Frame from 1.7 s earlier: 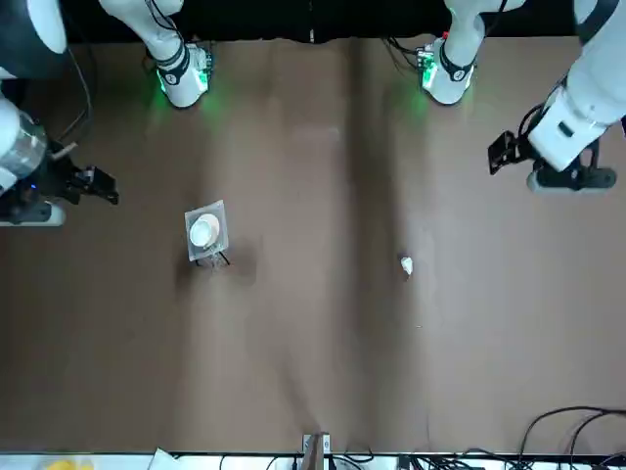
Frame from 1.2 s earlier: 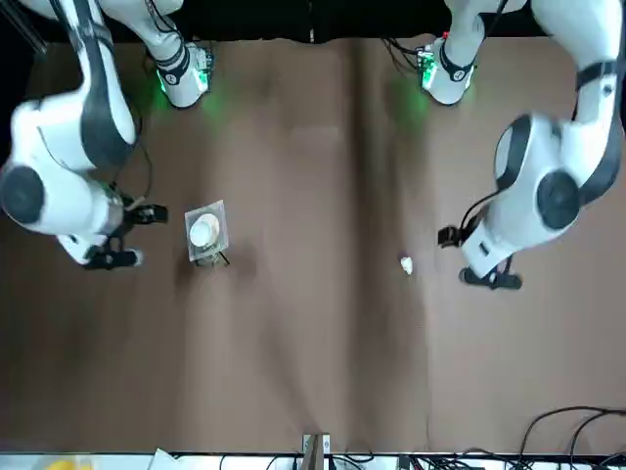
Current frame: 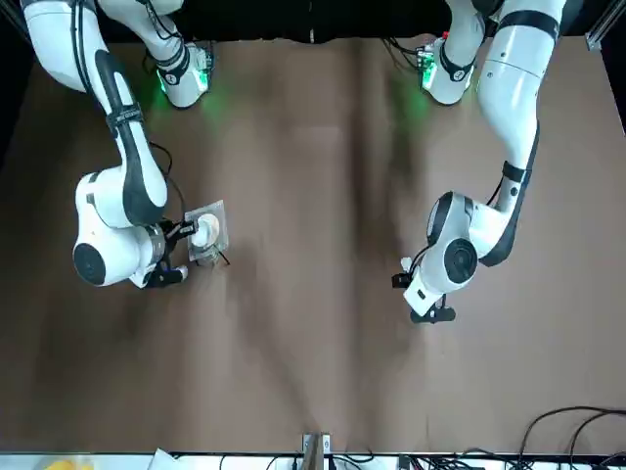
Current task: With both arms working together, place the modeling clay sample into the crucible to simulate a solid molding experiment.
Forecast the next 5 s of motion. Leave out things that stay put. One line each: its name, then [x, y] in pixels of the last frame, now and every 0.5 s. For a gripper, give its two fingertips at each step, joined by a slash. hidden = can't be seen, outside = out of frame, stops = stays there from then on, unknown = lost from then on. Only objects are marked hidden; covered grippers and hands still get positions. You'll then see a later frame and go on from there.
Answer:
white crucible: [204, 230] [204, 230] [204, 230] [204, 230] [204, 230] [204, 230] [205, 228] [230, 225] [272, 224] [299, 221] [313, 218]
white modeling clay lump: [407, 264] hidden hidden hidden hidden hidden [369, 253] [359, 246] [342, 236] [333, 233] [329, 234]
left gripper: [198, 233]/[196, 222] [199, 234]/[197, 223] [199, 235]/[197, 224] [198, 236]/[196, 225] [197, 236]/[195, 226] [197, 236]/[195, 226] [198, 229]/[197, 219] [224, 226]/[224, 215] [265, 228]/[266, 215] [292, 226]/[293, 212] [306, 224]/[307, 208]
right gripper: [395, 287]/[394, 276] [397, 278]/[395, 268] [397, 270]/[395, 261] [397, 270]/[395, 262] [389, 272]/[387, 264] [375, 262]/[373, 254] [366, 252]/[364, 245] [356, 244]/[353, 237] [341, 233]/[337, 226] [332, 229]/[328, 223] [328, 229]/[324, 223]

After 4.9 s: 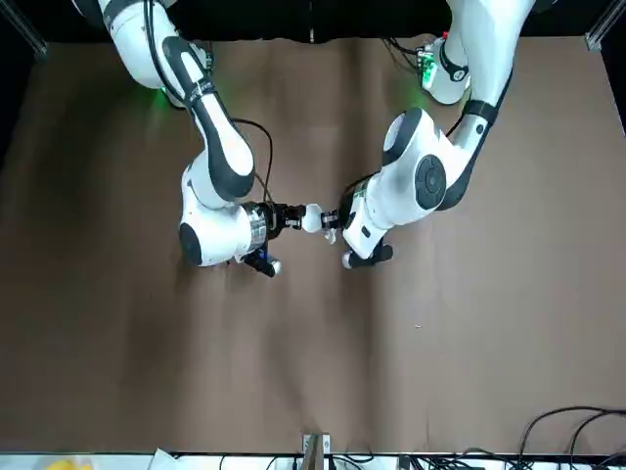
white crucible: [311, 218] [317, 217] [318, 225] [317, 229] [313, 229] [294, 227] [246, 228] [207, 228] stops
white modeling clay lump: [331, 235] [324, 230] [321, 230] [320, 231] [314, 231] [295, 228] [247, 226] [208, 226] [206, 227] stops
left gripper: [304, 224]/[305, 209] [311, 223]/[312, 208] [309, 229]/[311, 214] [307, 232]/[310, 218] [304, 234]/[307, 219] [286, 233]/[287, 219] [238, 233]/[238, 220] [199, 233]/[199, 221] [197, 235]/[197, 223] [195, 237]/[194, 225] [194, 238]/[193, 226]
right gripper: [330, 230]/[326, 224] [323, 225]/[319, 219] [319, 225]/[315, 219] [318, 227]/[314, 220] [327, 236]/[324, 226] [380, 246]/[379, 234] [441, 232]/[439, 219] [491, 217]/[488, 203] [498, 196]/[495, 179] [504, 175]/[501, 155] [507, 162]/[505, 140]

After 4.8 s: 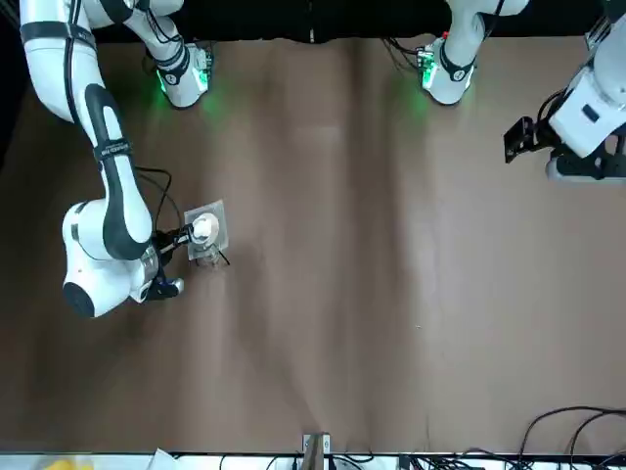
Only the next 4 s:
left gripper: [194, 238]/[193, 226] [194, 239]/[193, 226] [195, 239]/[193, 226] [192, 239]/[190, 226] [173, 232]/[171, 222] [150, 222]/[148, 212] [109, 197]/[108, 175] [102, 176]/[99, 144] [110, 167]/[107, 143]
right gripper: [508, 163]/[505, 141] [507, 161]/[504, 139] [506, 159]/[504, 137] [505, 159]/[503, 136] [505, 163]/[502, 141] [503, 169]/[500, 147] [500, 181]/[497, 159] stops

